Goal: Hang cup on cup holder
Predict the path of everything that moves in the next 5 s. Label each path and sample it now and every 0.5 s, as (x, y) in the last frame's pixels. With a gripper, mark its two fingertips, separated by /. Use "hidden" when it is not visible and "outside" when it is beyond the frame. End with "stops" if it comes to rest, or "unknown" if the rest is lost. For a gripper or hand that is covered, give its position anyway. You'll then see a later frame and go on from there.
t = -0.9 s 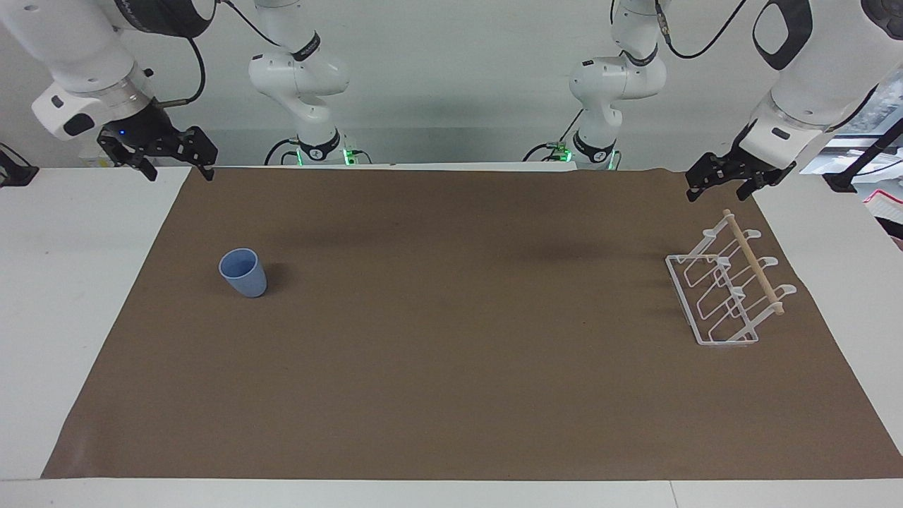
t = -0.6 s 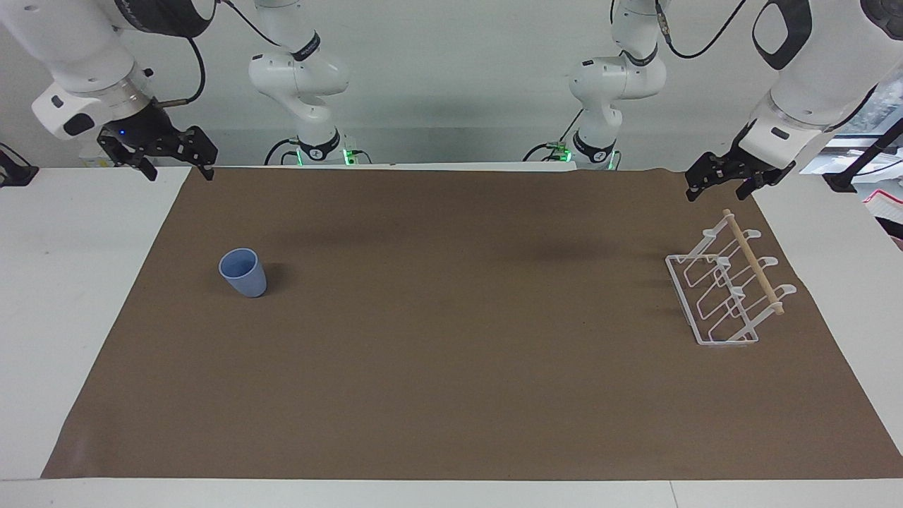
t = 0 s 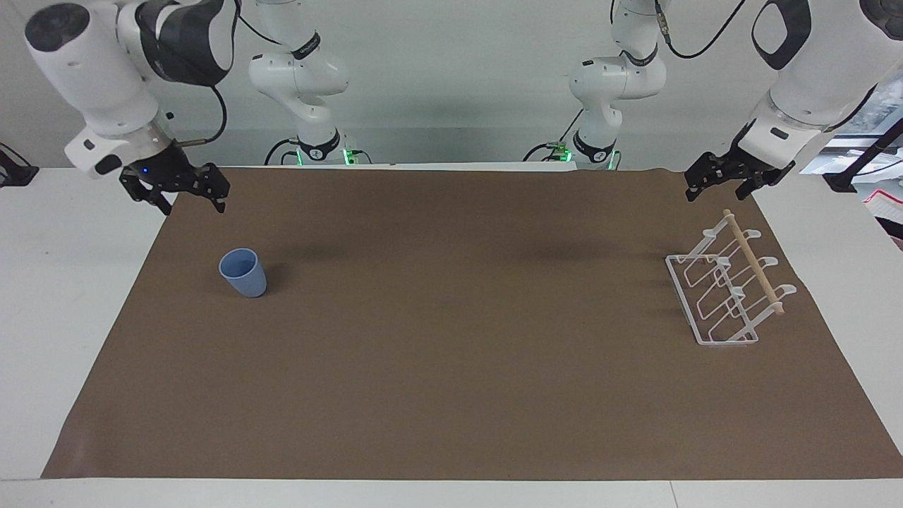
blue cup: (243, 272) (243, 272) (243, 272) (244, 271) (248, 261) (329, 230) (427, 199) (477, 187) (498, 185) stops
robot's left gripper: (692, 196)/(738, 195) (692, 196)/(738, 195) (692, 196)/(738, 194) (693, 196)/(739, 194) (693, 196)/(739, 194) (693, 197)/(739, 194) (659, 216)/(685, 194) (602, 207)/(599, 171) (557, 211)/(549, 171) (517, 211)/(510, 172) (493, 218)/(486, 189)
robot's right gripper: (170, 210)/(220, 207) (187, 247)/(230, 241) (201, 267)/(240, 262) (221, 272)/(241, 268) (231, 270)/(233, 270) (315, 241)/(317, 240) (426, 204)/(428, 203) (476, 195)/(477, 194) stops

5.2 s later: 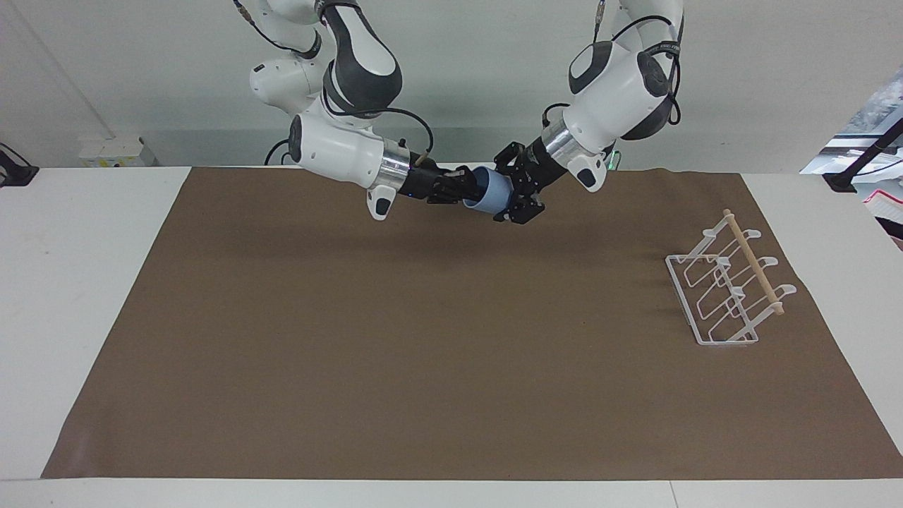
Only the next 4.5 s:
blue cup: (494, 192) (565, 214) (642, 237) (711, 253) (732, 268) (737, 289) (739, 308) (739, 305) (723, 305) (722, 303)
robot's left gripper: (495, 219)/(487, 189) (574, 239)/(563, 211) (657, 254)/(653, 225) (737, 276)/(728, 245) (779, 277)/(766, 247) (765, 307)/(754, 277) (758, 337)/(746, 300) (777, 319)/(758, 282) (786, 303)/(767, 262) (808, 248)/(803, 201)
robot's right gripper: (483, 198)/(485, 196) (447, 213)/(467, 202) (283, 227)/(321, 220) (180, 173)/(232, 175) (177, 178)/(229, 180) stops

